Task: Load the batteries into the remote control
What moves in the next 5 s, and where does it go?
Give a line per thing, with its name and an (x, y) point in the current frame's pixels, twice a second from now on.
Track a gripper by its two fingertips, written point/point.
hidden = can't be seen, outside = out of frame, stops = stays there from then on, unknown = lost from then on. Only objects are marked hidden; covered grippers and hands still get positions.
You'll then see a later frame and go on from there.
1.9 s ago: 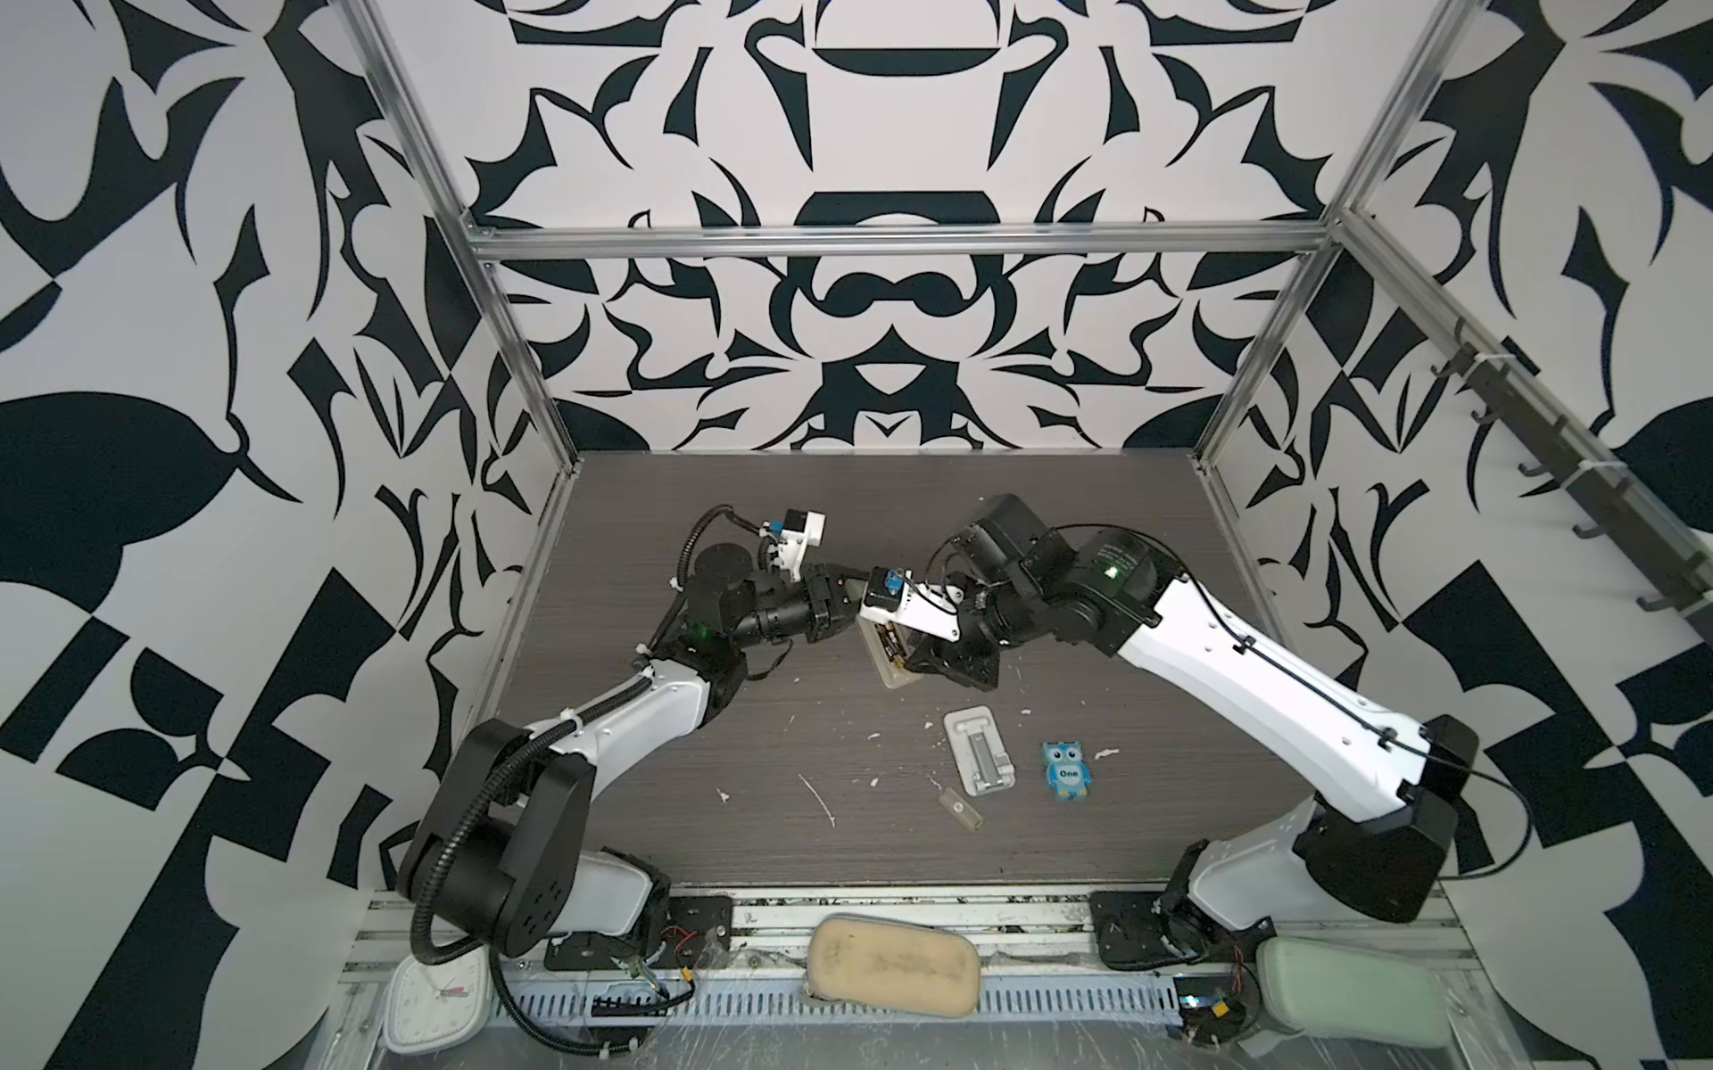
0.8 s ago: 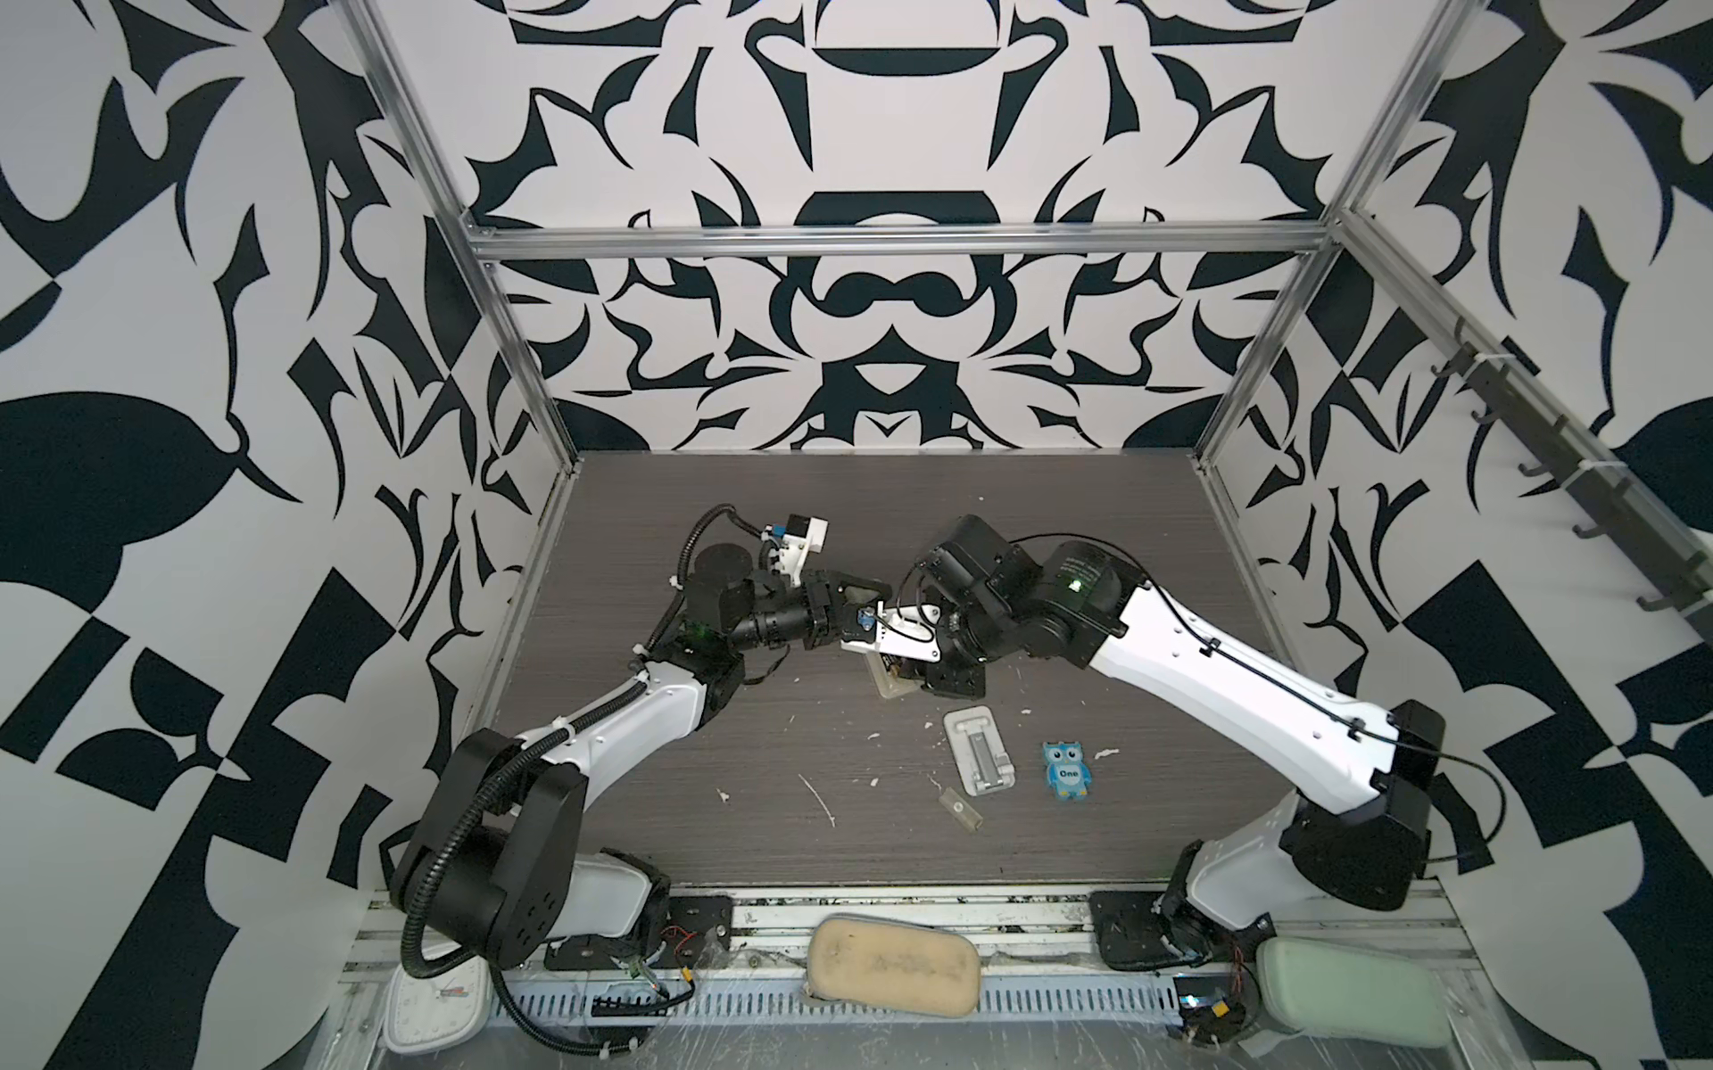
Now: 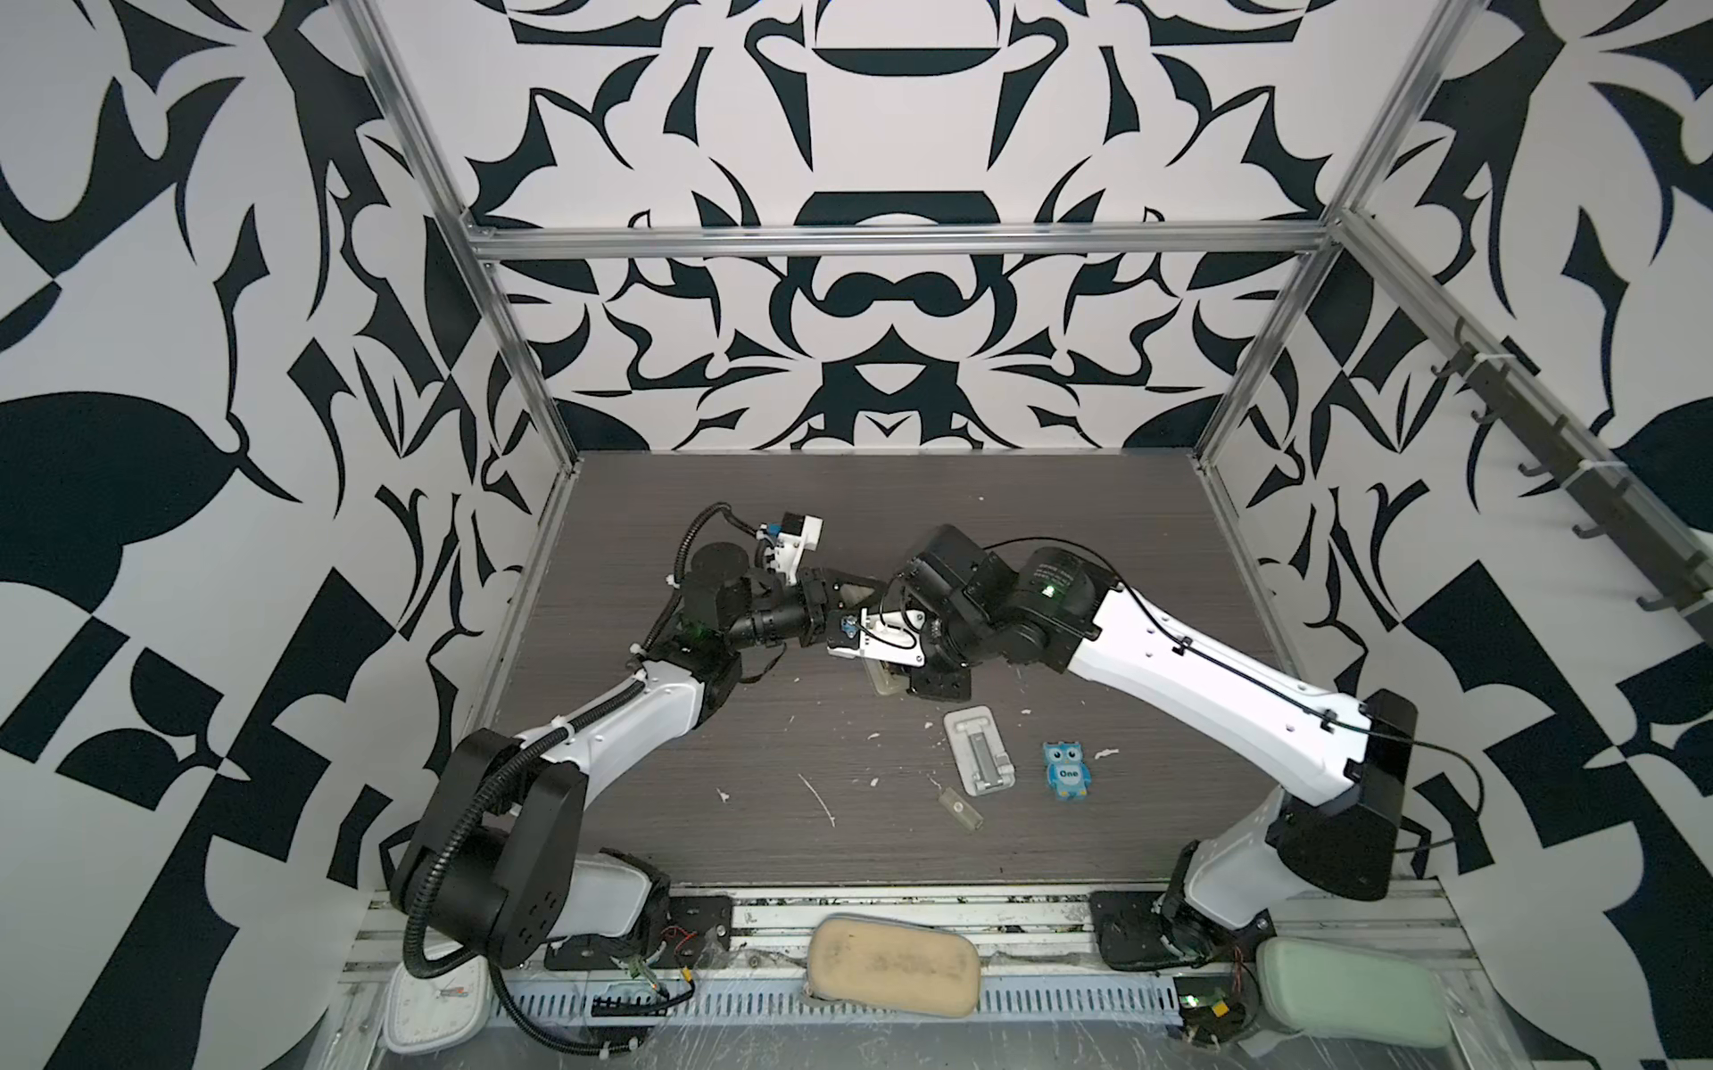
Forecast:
robot's left gripper: (883, 594)/(886, 589) (877, 590)/(881, 584) (876, 589)/(880, 584) (875, 591)/(879, 586) (876, 597)/(880, 592) (875, 598)/(879, 594) (874, 603)/(879, 598) (870, 609)/(874, 604) (863, 624)/(869, 619) (862, 620)/(869, 614) (874, 633)/(881, 626)
robot's right gripper: (895, 669)/(895, 658) (891, 661)/(892, 653) (889, 660)/(891, 653) (889, 661)/(889, 658) (889, 667)/(890, 663) (887, 660)/(895, 635) (881, 656)/(887, 639) (869, 655)/(874, 642) (886, 647)/(901, 613) (923, 668)/(949, 636) (928, 663)/(954, 633)

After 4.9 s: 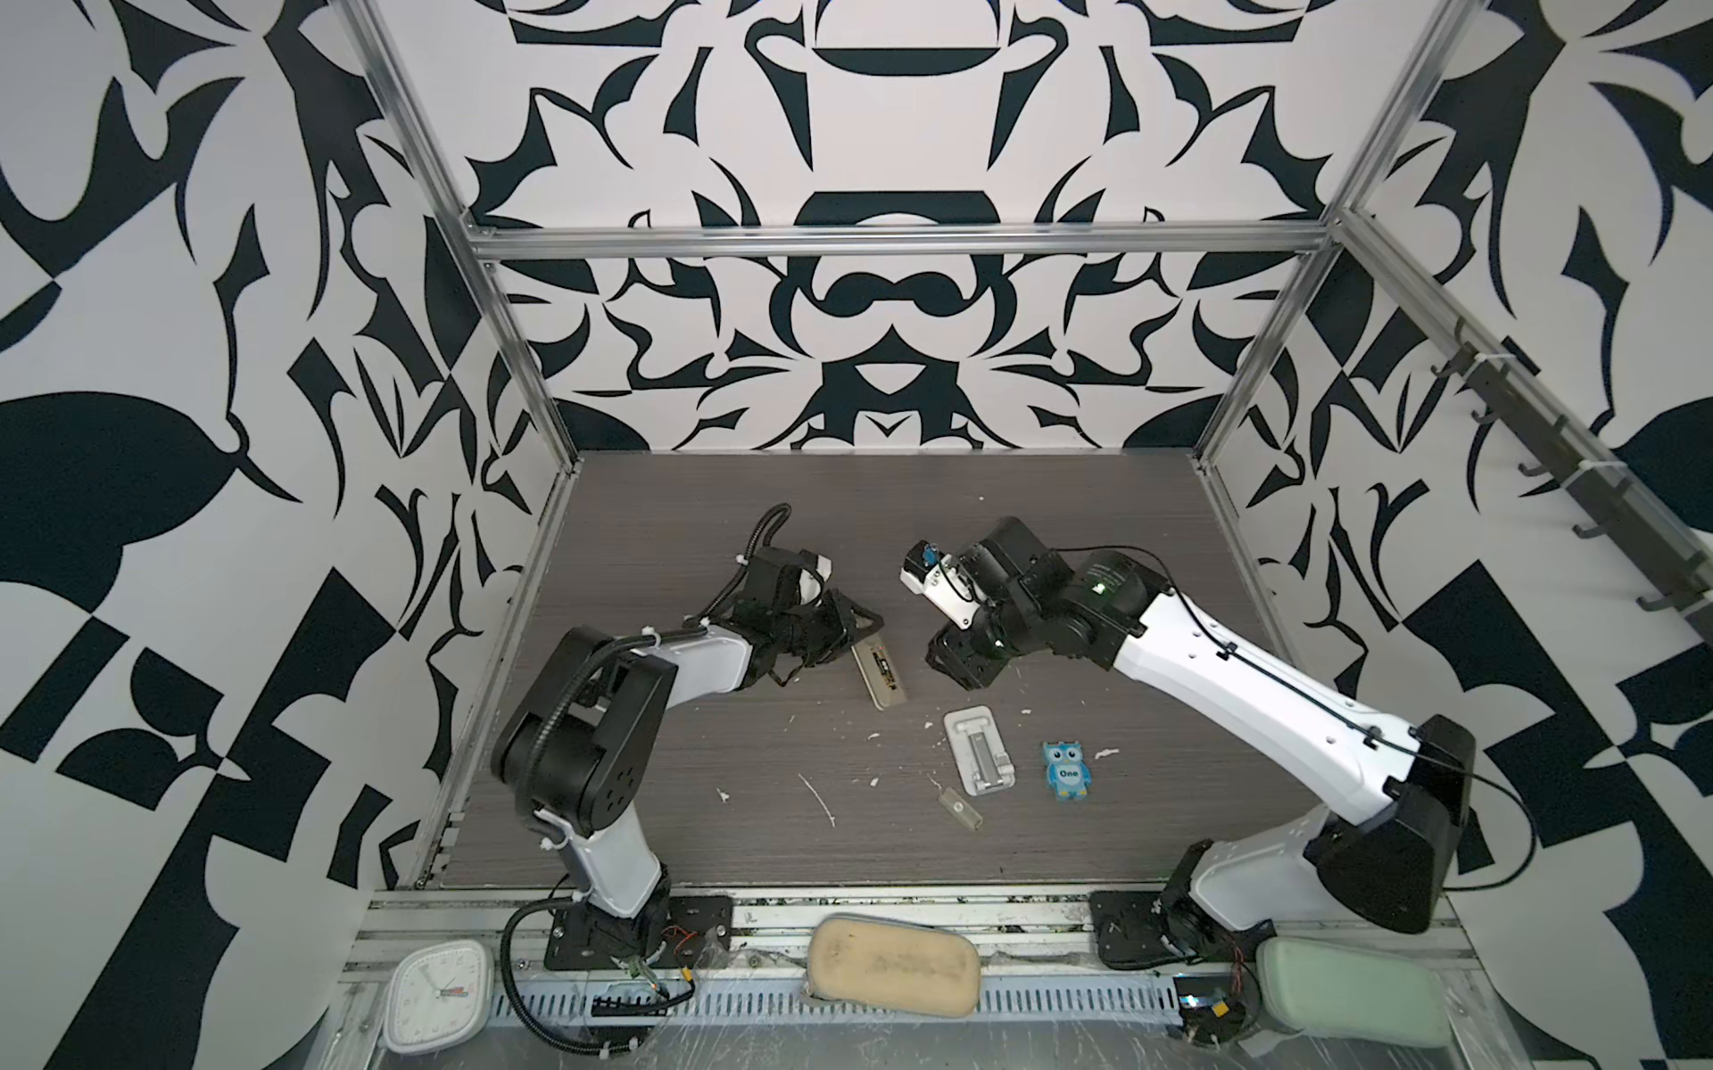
robot's left gripper: (873, 627)/(880, 621) (875, 641)/(883, 634) (862, 647)/(883, 631) (826, 659)/(855, 641) (787, 690)/(818, 670) (785, 719)/(818, 697) (785, 719)/(817, 695) (782, 713)/(812, 689) (782, 716)/(812, 692) (781, 722)/(810, 698) (799, 713)/(823, 696)
robot's right gripper: (929, 662)/(956, 633) (925, 664)/(951, 635) (926, 667)/(952, 639) (952, 696)/(977, 670) (946, 780)/(970, 753) (961, 817)/(986, 793) (969, 829)/(992, 809) (974, 837)/(989, 822) (976, 830)/(984, 822) (976, 829)/(981, 824) (944, 796)/(948, 791)

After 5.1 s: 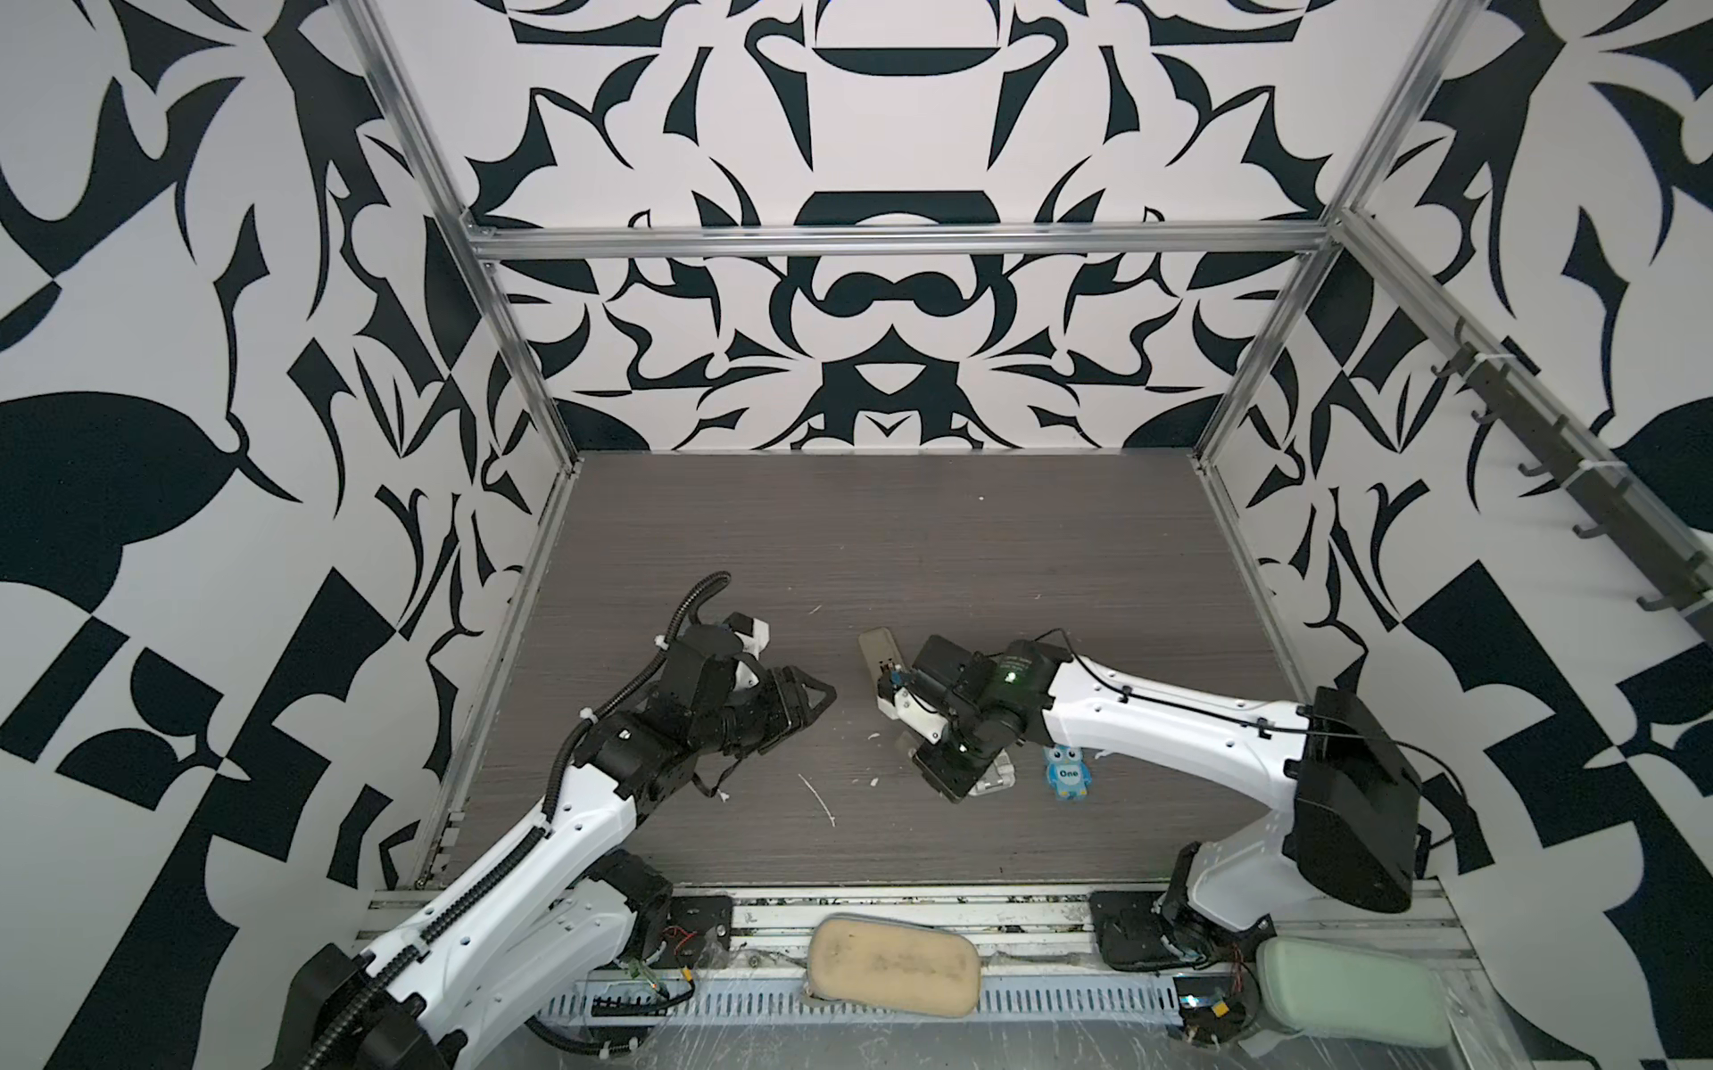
robot's left gripper: (808, 707)/(832, 692) (855, 627)/(877, 620) (888, 581)/(910, 575) (914, 585)/(934, 582) (917, 583)/(928, 582) (927, 582)/(930, 582) (915, 584)/(916, 584) (904, 535)/(905, 536) (844, 568)/(845, 569) (902, 566)/(903, 567) (926, 562)/(927, 562)
robot's right gripper: (932, 781)/(936, 776) (911, 662)/(916, 659) (928, 622)/(932, 620) (930, 634)/(934, 632) (930, 635)/(934, 632) (930, 636)/(934, 634) (930, 634)/(957, 619) (960, 609)/(980, 601) (970, 606)/(991, 601) (999, 637)/(1024, 632) (1034, 622)/(1063, 616)

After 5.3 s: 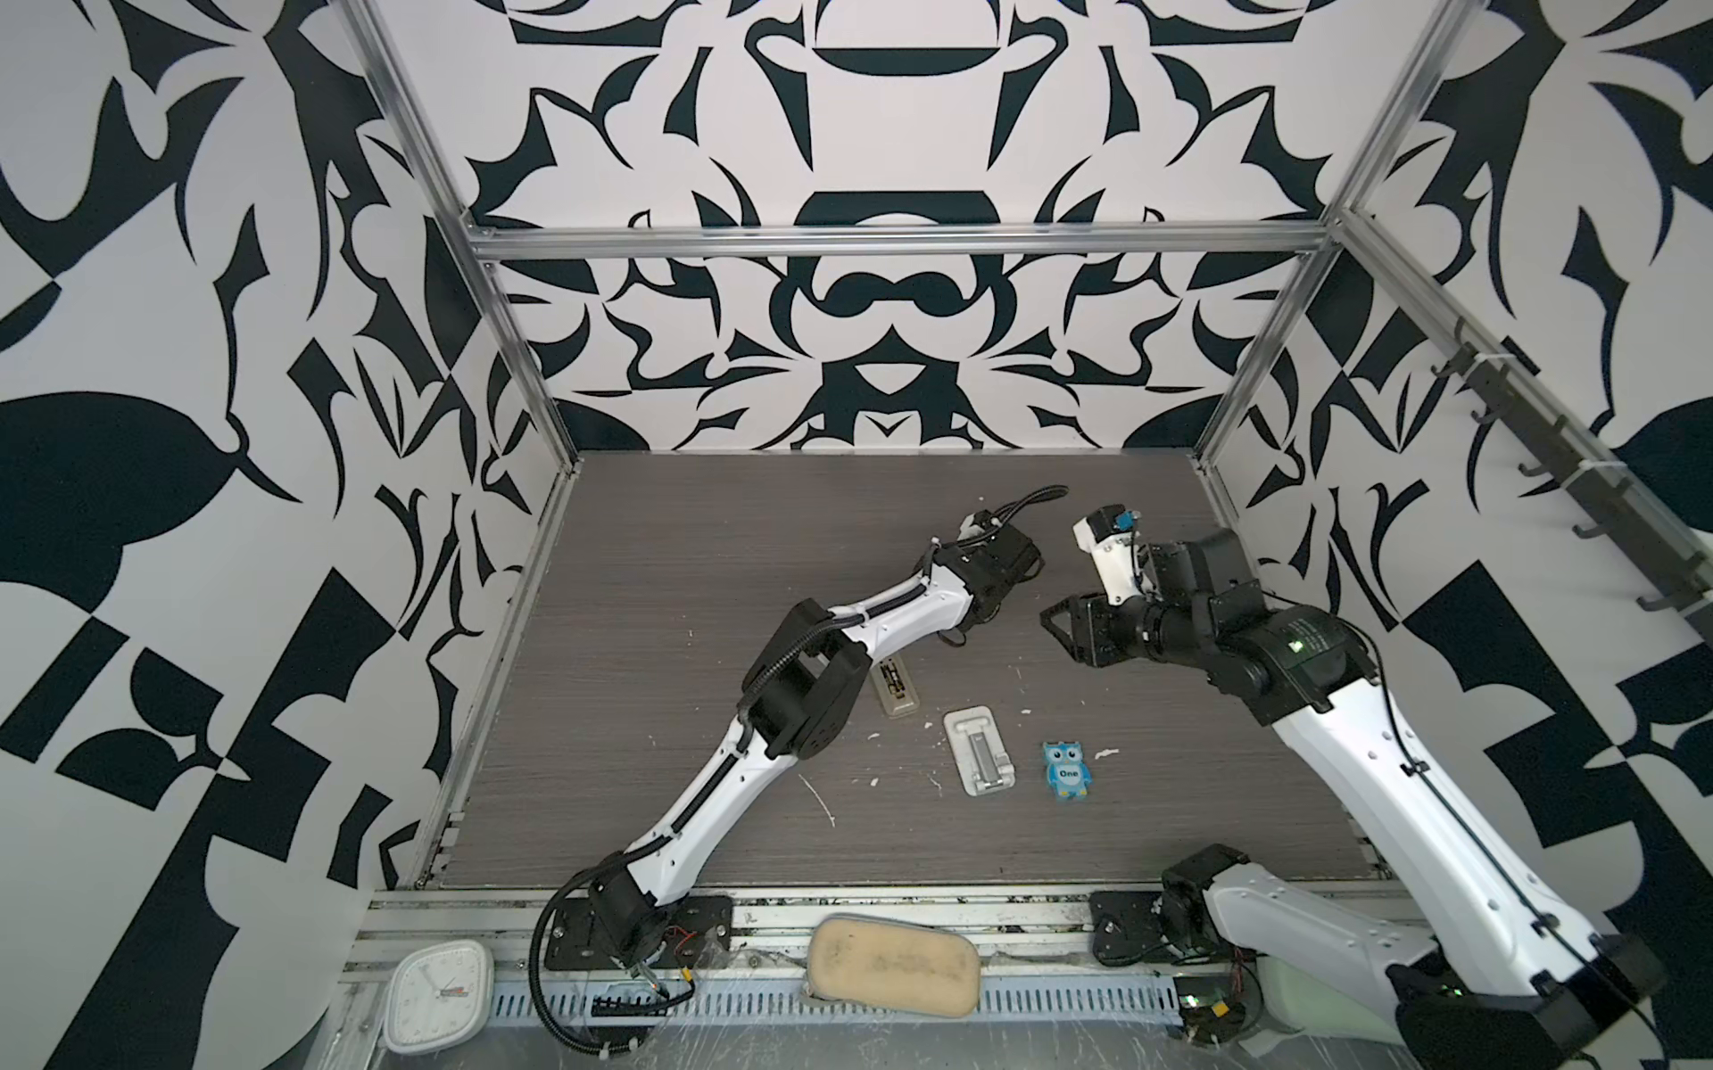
robot's left gripper: (928, 564)/(931, 566) (934, 579)/(951, 589) (926, 592)/(962, 598) (903, 586)/(946, 592) (908, 587)/(946, 594) (918, 595)/(945, 599) (919, 602)/(936, 605) (919, 605)/(933, 607) (907, 594)/(930, 596) (908, 607)/(937, 609) (918, 607)/(940, 611)

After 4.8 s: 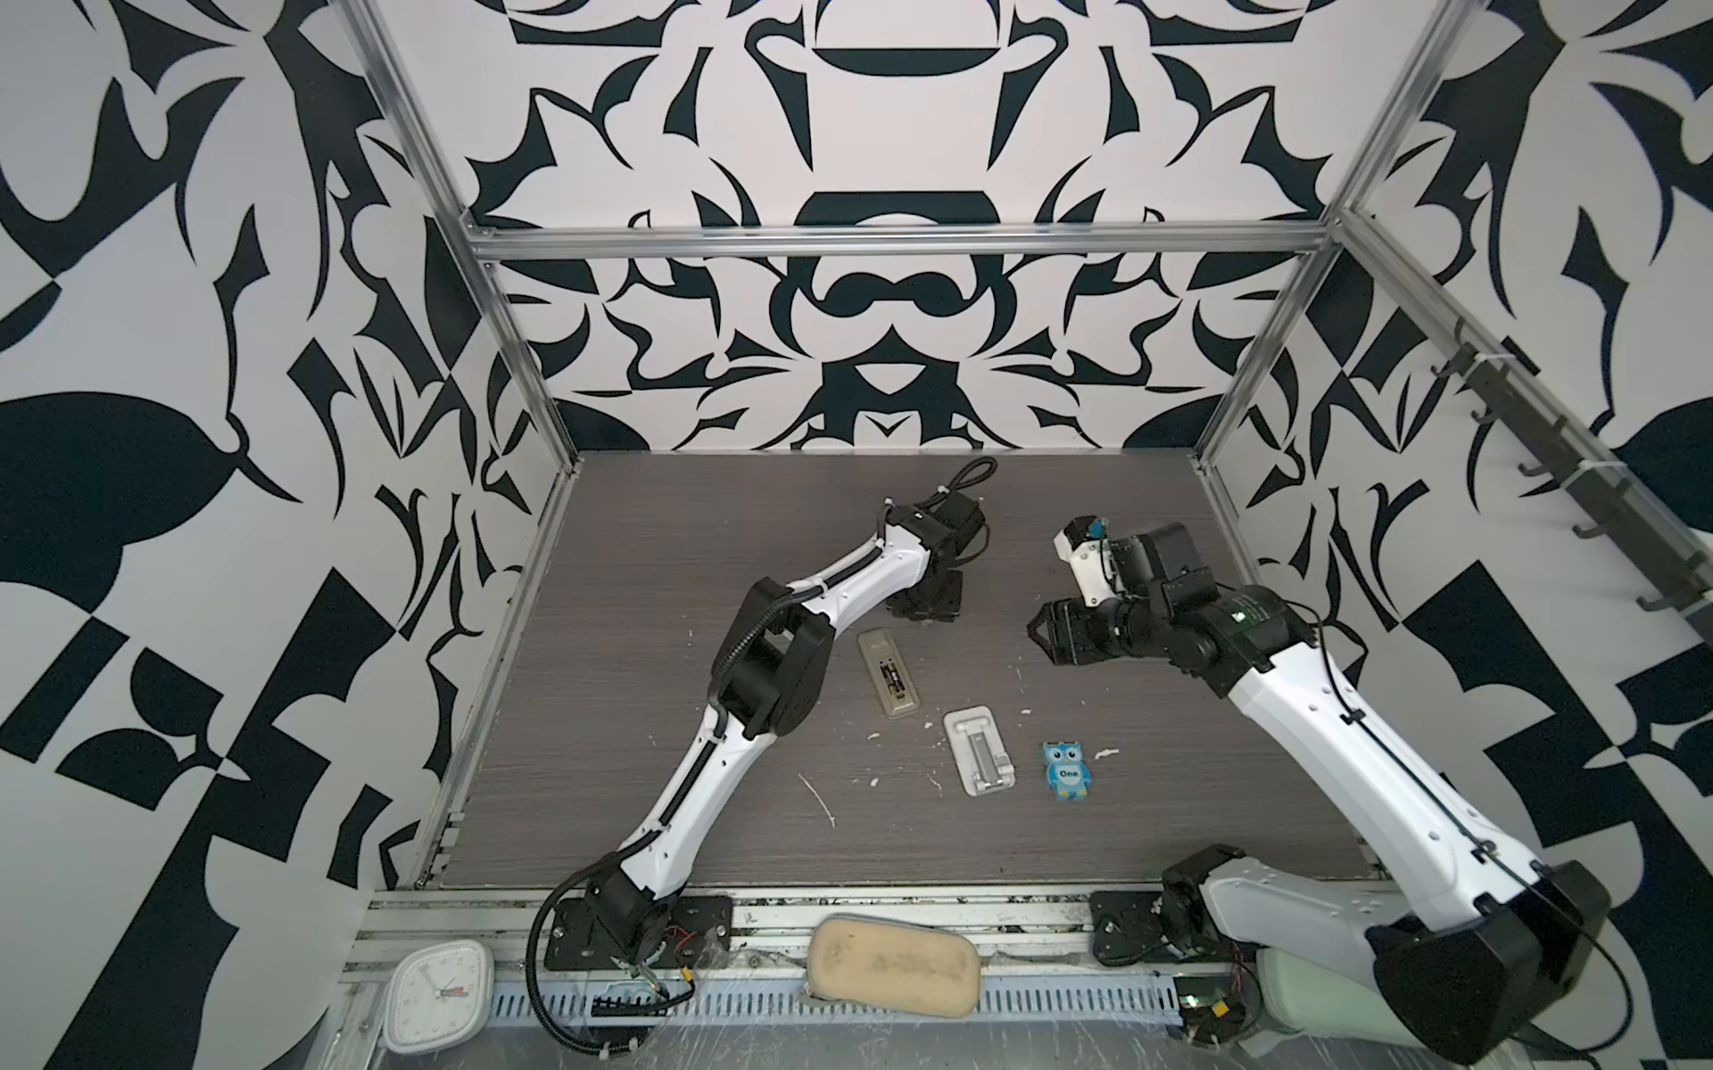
robot's left gripper: (915, 608)/(941, 610) (918, 610)/(935, 613) (919, 610)/(933, 612) (886, 598)/(901, 598) (823, 634)/(840, 632) (801, 658)/(818, 654) (790, 664)/(806, 659) (780, 676)/(797, 671) (822, 676)/(839, 675) (875, 684)/(891, 685) (882, 696)/(897, 699)
robot's right gripper: (1031, 629)/(1073, 622) (1031, 630)/(1074, 622) (1032, 630)/(1074, 622) (1027, 635)/(1068, 626) (960, 670)/(995, 653) (934, 689)/(965, 672) (924, 693)/(954, 676) (905, 706)/(934, 686) (966, 649)/(999, 640) (982, 644)/(1017, 638) (984, 649)/(1018, 644)

